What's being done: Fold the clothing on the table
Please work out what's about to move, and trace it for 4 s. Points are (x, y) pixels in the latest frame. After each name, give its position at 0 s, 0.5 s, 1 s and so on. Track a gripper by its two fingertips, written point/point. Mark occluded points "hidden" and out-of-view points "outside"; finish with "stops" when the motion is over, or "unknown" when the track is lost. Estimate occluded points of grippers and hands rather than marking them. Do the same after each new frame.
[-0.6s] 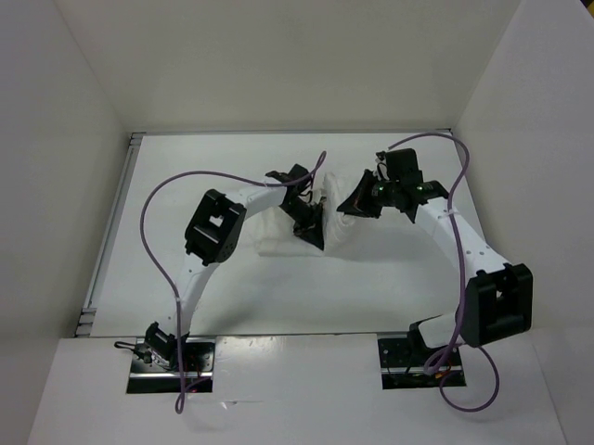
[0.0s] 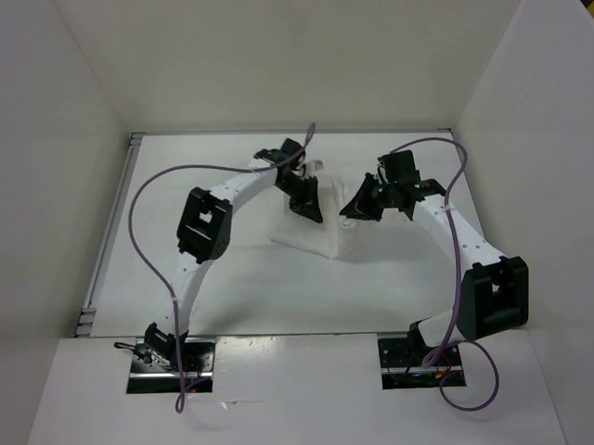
robot's left gripper: (320, 220)/(321, 220) (259, 211)/(259, 211) (285, 228)/(285, 228) (295, 234)/(295, 234) (294, 234)/(294, 234) (270, 193)/(271, 193) (288, 232)/(289, 232) (283, 237)/(287, 236) (250, 229)/(258, 227)
robot's right gripper: (342, 214)/(342, 214) (341, 206)/(341, 206) (332, 201)/(332, 201) (313, 209)/(313, 209) (299, 202)/(307, 207) (323, 176)/(326, 177) (343, 193)/(344, 194) (359, 189)/(362, 190) (378, 203)/(402, 214)

